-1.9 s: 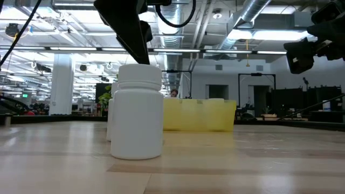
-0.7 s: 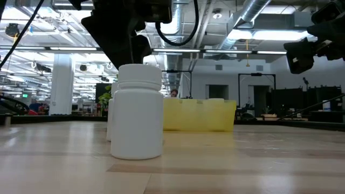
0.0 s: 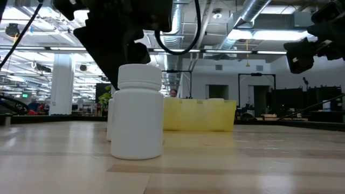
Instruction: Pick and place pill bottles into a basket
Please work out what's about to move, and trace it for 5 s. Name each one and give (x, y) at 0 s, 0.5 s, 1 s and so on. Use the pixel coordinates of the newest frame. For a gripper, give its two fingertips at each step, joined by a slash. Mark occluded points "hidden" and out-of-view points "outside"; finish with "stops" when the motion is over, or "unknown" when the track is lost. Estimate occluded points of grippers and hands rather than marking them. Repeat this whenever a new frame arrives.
white pill bottle: (123, 112) (123, 112) (121, 112) (127, 96) (163, 57) (176, 56) (171, 68) (169, 91) (167, 103) (167, 109) (167, 111)
robot's left gripper: (136, 100)/(126, 95) (133, 103)/(123, 99) (132, 102)/(125, 99) (134, 89)/(127, 85) (170, 46)/(168, 41) (175, 53)/(176, 50) (171, 63)/(172, 62) (169, 83)/(170, 82) (171, 95)/(172, 96) (173, 104)/(173, 105) (171, 104)/(171, 105)

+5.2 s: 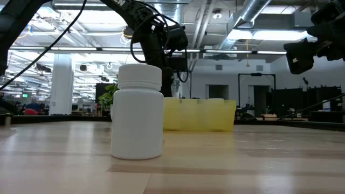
robot's left gripper: (170, 105)/(171, 106) (170, 104)/(171, 106) (173, 104)/(174, 105) (179, 98)/(179, 99) (177, 58)/(175, 55) (176, 19)/(172, 10) (167, 1)/outside (166, 34)/(165, 16) (165, 44)/(162, 21) (153, 52)/(149, 30) (152, 63)/(147, 45)

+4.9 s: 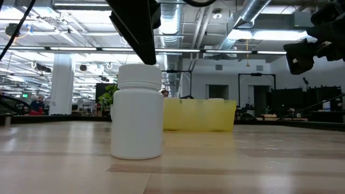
white pill bottle: (137, 112) (137, 112) (137, 112) (137, 112) (138, 103) (140, 93) (151, 74) (185, 48) (187, 57) (182, 66) (184, 69)
robot's left gripper: (152, 63)/(147, 45) (152, 77)/(145, 62) (149, 97)/(140, 89) (147, 100)/(138, 95) (146, 99)/(139, 94) (145, 99)/(137, 94) (158, 67)/(151, 57) (192, 37)/(193, 29) (185, 56)/(186, 54) (181, 61)/(182, 59) (182, 65)/(184, 63)

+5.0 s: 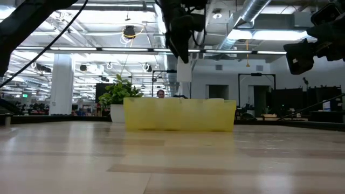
white pill bottle: (184, 68) (184, 73) (183, 75) (177, 72) (172, 68) (168, 61) (162, 39) (134, 11) (153, 31) (176, 56) (178, 73)
robot's left gripper: (182, 64)/(184, 62) (187, 71)/(189, 69) (183, 71)/(185, 70) (175, 69)/(178, 67) (173, 65)/(176, 63) (166, 54)/(169, 53) (166, 38)/(168, 35) (130, 4)/outside (148, 28)/(152, 22) (176, 52)/(178, 48) (177, 69)/(180, 65)

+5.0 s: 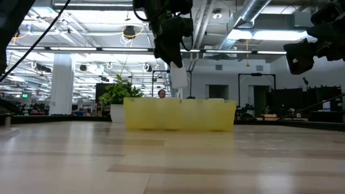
white pill bottle: (178, 74) (177, 77) (176, 80) (178, 84) (179, 89) (180, 94) (181, 98) (181, 101) (182, 103) (183, 107) (184, 110)
robot's left gripper: (177, 70)/(180, 66) (177, 73)/(179, 70) (175, 76)/(177, 74) (178, 80)/(180, 78) (177, 81)/(178, 79) (180, 87)/(182, 86) (180, 91)/(182, 90) (181, 93)/(183, 92) (181, 99)/(183, 97) stops

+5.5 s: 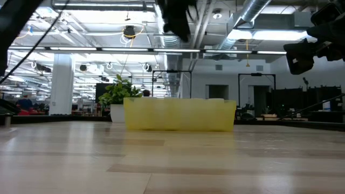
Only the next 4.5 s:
robot's left gripper: (186, 44)/(188, 39) outside (98, 9)/outside (90, 34)/(78, 22) (88, 61)/(78, 51) (86, 60)/(75, 51) (83, 42)/(72, 34) stops

